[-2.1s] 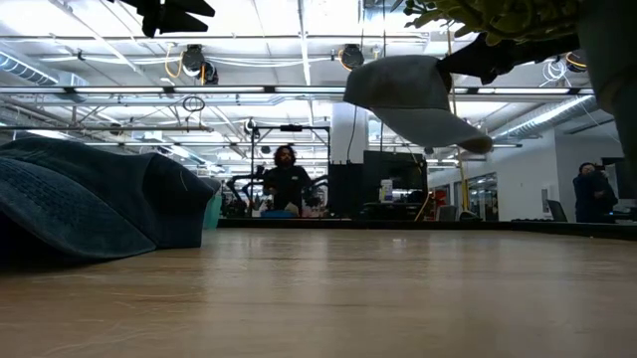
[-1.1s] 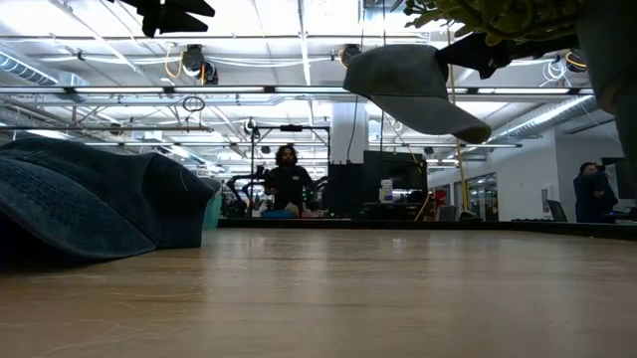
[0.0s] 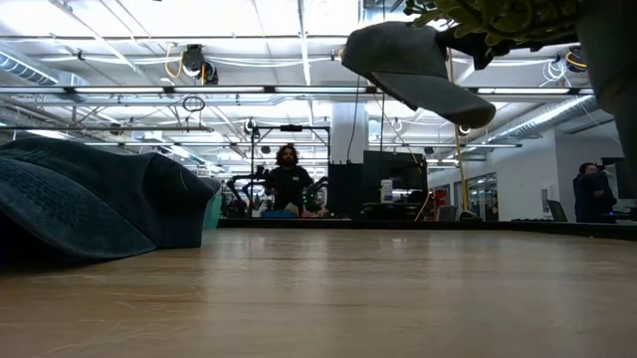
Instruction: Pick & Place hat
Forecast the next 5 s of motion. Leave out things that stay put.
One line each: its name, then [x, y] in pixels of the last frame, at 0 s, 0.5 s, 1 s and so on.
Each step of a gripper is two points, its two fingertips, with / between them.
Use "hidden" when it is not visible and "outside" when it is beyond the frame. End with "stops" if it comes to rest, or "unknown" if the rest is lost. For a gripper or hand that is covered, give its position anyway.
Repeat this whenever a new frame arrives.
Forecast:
gray baseball cap: [414, 72] [411, 60] [405, 51] [400, 47] [392, 47] [380, 46] [369, 45] [361, 45] [359, 46] [352, 40] [337, 35]
robot's left gripper: outside outside [239, 27]/[246, 9] [244, 34]/[251, 17] [244, 35]/[251, 17] [244, 35]/[251, 17] [245, 36]/[252, 17] [257, 49]/[265, 30] [258, 45]/[266, 26] [258, 45]/[266, 26] [265, 48]/[273, 23]
robot's right gripper: [436, 43]/[436, 43] [436, 30]/[436, 30] [426, 25]/[426, 25] [422, 23]/[422, 23] [410, 24]/[410, 24] [396, 25]/[396, 25] [386, 22]/[386, 22] [386, 20]/[386, 20] [384, 19]/[384, 19] [376, 13]/[376, 13] [361, 13]/[361, 13]

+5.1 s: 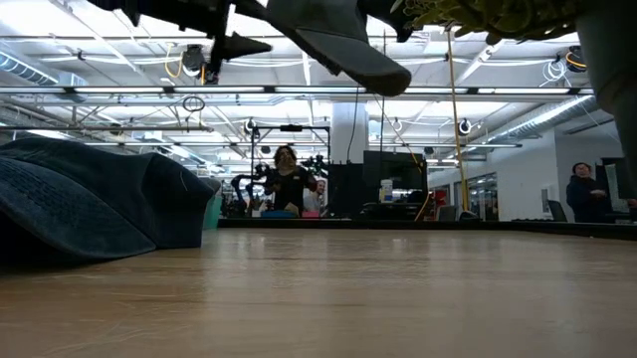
gray baseball cap: [333, 34] [334, 33] [334, 30] [333, 26] [331, 28] [329, 29] [318, 41] [311, 47] [315, 53] stops
robot's left gripper: [274, 46]/[281, 19] [312, 36]/[314, 1] [317, 12]/outside [314, 26]/outside [317, 17]/outside [318, 15]/outside [314, 25]/outside [314, 28]/outside [315, 8]/outside [307, 36]/outside [308, 31]/outside
robot's right gripper: [359, 11]/[359, 11] [358, 8]/[358, 8] [358, 8]/[358, 8] [357, 1]/[357, 1] outside [354, 2]/[354, 2] [342, 13]/[342, 13] [333, 22]/[333, 22] [333, 29]/[333, 29] stops

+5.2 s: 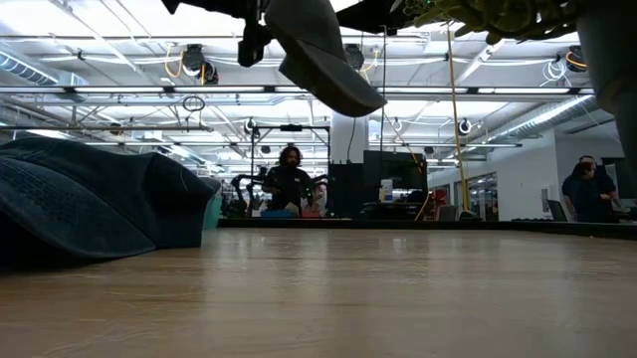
gray baseball cap: [317, 53] [313, 55] [308, 57] [265, 76] [205, 104] [183, 120] [197, 117] [204, 107] [212, 96] [204, 88] [198, 81]
robot's left gripper: [309, 32]/outside [309, 24]/[311, 8] [306, 11]/[306, 8] [279, 23]/[279, 21] [223, 61]/[223, 60] [215, 74]/[215, 73] [211, 69]/[211, 69] [212, 55]/[211, 55] [214, 46]/[213, 47] [205, 41]/[204, 42] [197, 34]/[196, 35]
robot's right gripper: [331, 28]/[331, 28] [331, 27]/[331, 27] [334, 30]/[334, 30] [363, 26]/[362, 30] [391, 20]/[389, 24] [403, 27]/[403, 29] [444, 20]/[443, 24] [471, 43]/[470, 47] [494, 33]/[492, 38] [494, 57]/[493, 61] [483, 84]/[483, 87]

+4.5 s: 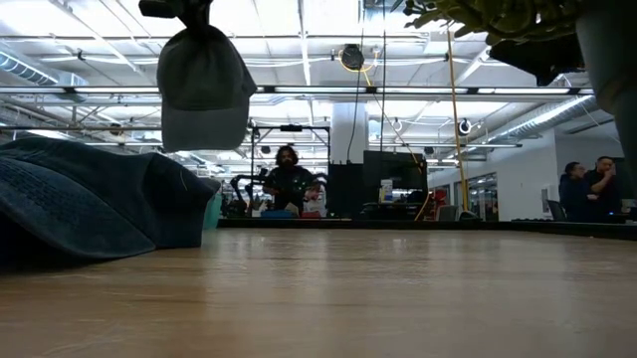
gray baseball cap: [204, 88] [198, 81] [192, 81] [186, 81] [167, 82] [154, 89] [150, 106] [147, 114] stops
robot's left gripper: [205, 41]/[204, 42] [197, 34]/[196, 35] [189, 32]/[188, 34] [187, 34]/[186, 35] [184, 28]/[183, 29] [149, 42]/[148, 44] [146, 61]/[145, 62] [145, 68]/[143, 69] stops
robot's right gripper: [494, 57]/[493, 61] [483, 84]/[483, 87] [480, 126]/[480, 128] [480, 131]/[480, 133] stops

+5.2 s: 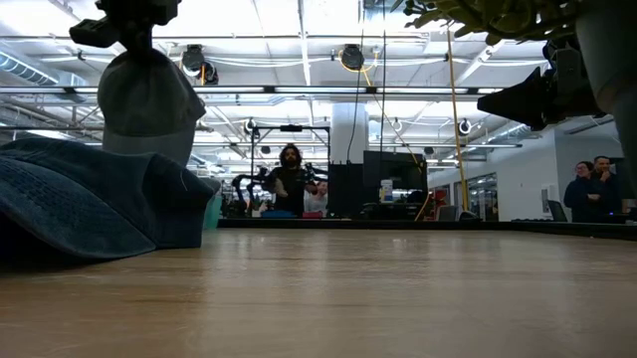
gray baseball cap: [149, 110] [139, 126] [147, 145] [162, 165] [171, 188] stops
robot's left gripper: [149, 63]/[147, 65] [141, 80]/[139, 81] [145, 105]/[143, 107] [157, 94]/[151, 102] [164, 71]/[160, 91] [162, 120]/[162, 120] [166, 52]/[166, 52] [111, 111]/[114, 105] [84, 163]/[83, 163] [77, 182]/[74, 184] [69, 203]/[65, 208]

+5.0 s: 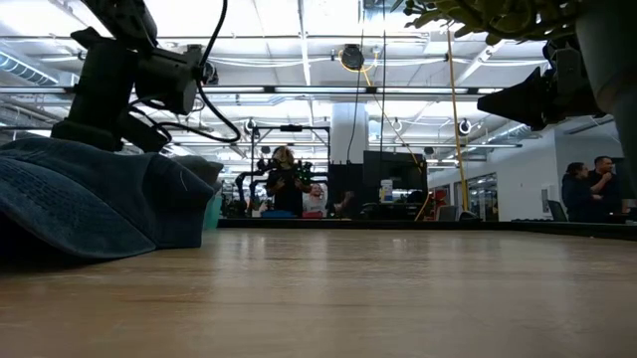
dark navy baseball cap: hidden hidden [189, 96] [275, 42] [321, 29] [354, 57] [357, 82] [352, 41] [353, 17] stops
robot's left gripper: [69, 203]/[65, 208] [85, 180]/[85, 180] [184, 75]/[183, 75] [278, 4]/[277, 4] outside [326, 56]/[326, 56] [337, 69]/[337, 69] [325, 30]/[325, 31] outside stops
robot's right gripper: [480, 132]/[480, 134] [480, 132]/[480, 133] [480, 132]/[480, 133] [480, 132]/[480, 133] [482, 91]/[481, 96] [483, 79]/[483, 84] [443, 106]/[444, 106] [397, 64]/[397, 90] [385, 29]/[372, 64] outside/[383, 30] outside/[383, 11]

